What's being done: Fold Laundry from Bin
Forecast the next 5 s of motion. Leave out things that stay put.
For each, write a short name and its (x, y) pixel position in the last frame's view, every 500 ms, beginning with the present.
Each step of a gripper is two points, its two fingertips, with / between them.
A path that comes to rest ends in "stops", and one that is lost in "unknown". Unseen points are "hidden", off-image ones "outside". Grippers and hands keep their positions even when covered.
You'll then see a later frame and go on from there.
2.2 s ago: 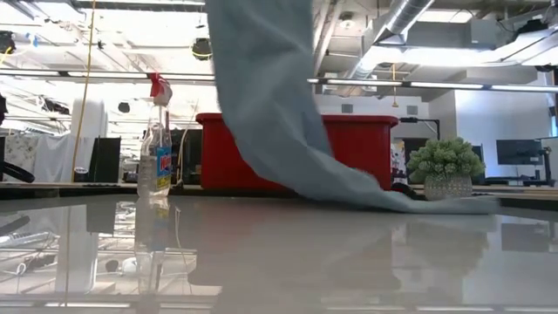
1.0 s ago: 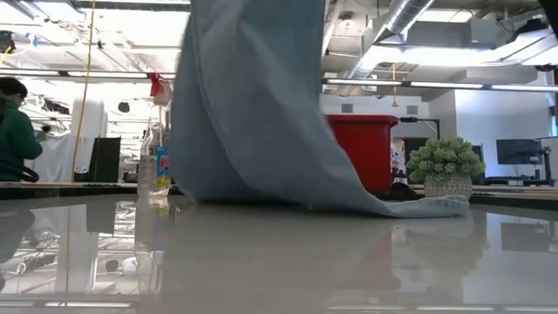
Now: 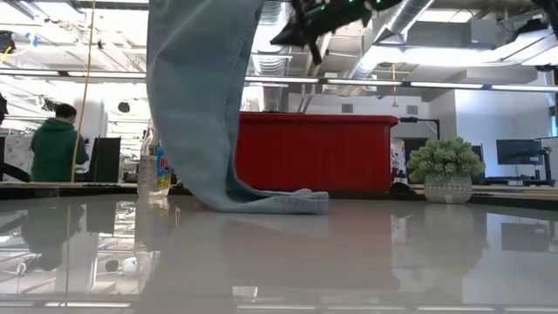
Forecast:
light blue jeans: (202, 100) (205, 102) (246, 105) (437, 116) (514, 108) (511, 105) (486, 96) (461, 87) (458, 85) stops
robot's left gripper: outside outside outside outside outside outside (267, 13)/(268, 13) (267, 19)/(271, 15) (235, 16)/(247, 2) (229, 14)/outside (222, 11)/outside
robot's right gripper: (273, 36)/(273, 36) (235, 39)/(236, 39) outside outside outside outside outside outside outside outside outside

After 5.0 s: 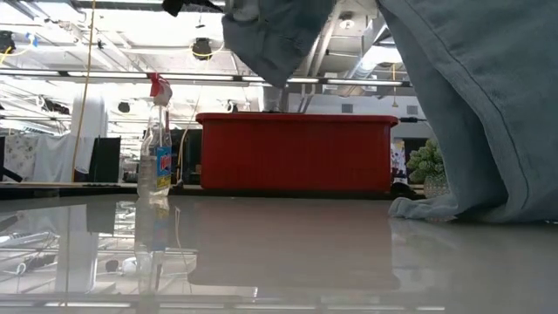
light blue jeans: (455, 85) (450, 88) (445, 90) (440, 92) (440, 92) (423, 97) (337, 95) (222, 85) (183, 97) (205, 102) (175, 105)
robot's left gripper: (222, 11)/outside outside outside outside outside outside outside outside outside outside outside

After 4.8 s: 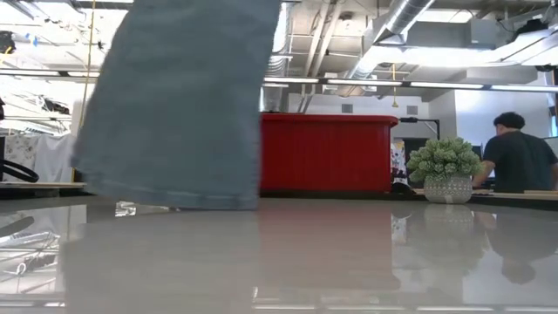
light blue jeans: (179, 105) (170, 105) (167, 105) (167, 105) (167, 105) (188, 104) (279, 100) (334, 98) (326, 100) (302, 99) (272, 91)

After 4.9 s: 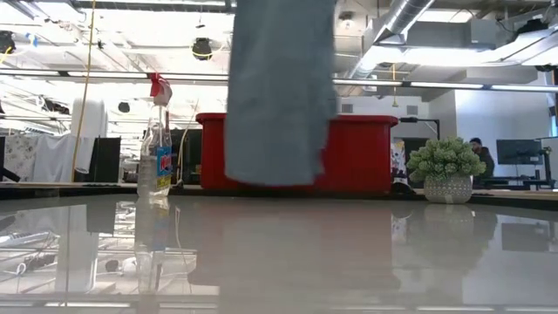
light blue jeans: (281, 89) (237, 99) (218, 105) (206, 108) (189, 110) (168, 118) (154, 139) (155, 162) (150, 168) stops
robot's right gripper: outside outside outside outside/(441, 13) (302, 10)/(296, 48) (206, 114)/(211, 135) (250, 214)/(260, 210) (292, 159)/(304, 170) (312, 163)/(325, 173) (297, 159)/(310, 170) (306, 211)/(318, 215)

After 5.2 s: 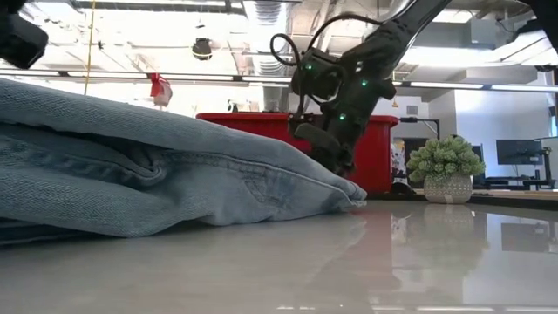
light blue jeans: (148, 170) (148, 164) (148, 171) (148, 173) (149, 170) (154, 159) (164, 167) (162, 178) stops
robot's left gripper: outside outside/(6, 94) outside/(19, 93) outside/(12, 94) outside/(12, 93) outside/(13, 95) (13, 116)/(34, 91) (29, 111)/(48, 85) (125, 106)/(136, 81) (158, 162)/(169, 157) (146, 136)/(147, 134)
robot's right gripper: (308, 202)/(313, 204) (292, 133)/(294, 134) (303, 142)/(309, 147) (311, 189)/(326, 196) (320, 179)/(325, 182) (284, 74)/(285, 76) (295, 93)/(296, 94) (316, 124)/(325, 128) (276, 120)/(282, 129) (297, 168)/(298, 168) (275, 56)/(276, 57)

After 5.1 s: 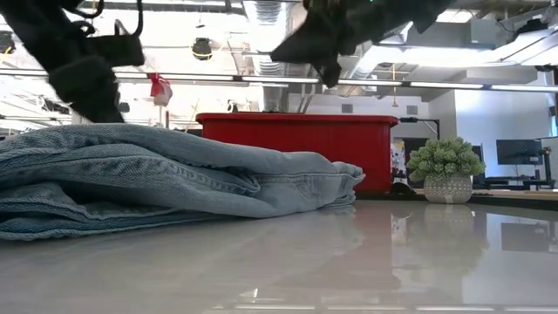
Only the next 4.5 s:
light blue jeans: (161, 181) (161, 181) (161, 181) (161, 181) (161, 181) (151, 127) (142, 111) (139, 113) (143, 114) (151, 115)
robot's left gripper: (133, 141)/(133, 142) (86, 133)/(46, 121) (17, 87)/outside outside outside outside outside outside outside outside
robot's right gripper: (269, 45)/(270, 46) outside (279, 12)/(278, 17) (364, 38)/(362, 43) (369, 40)/(368, 42) (261, 41)/(261, 41) (208, 136)/(208, 136) (213, 87)/(213, 88) (221, 183)/(221, 183) (204, 118)/(204, 118)

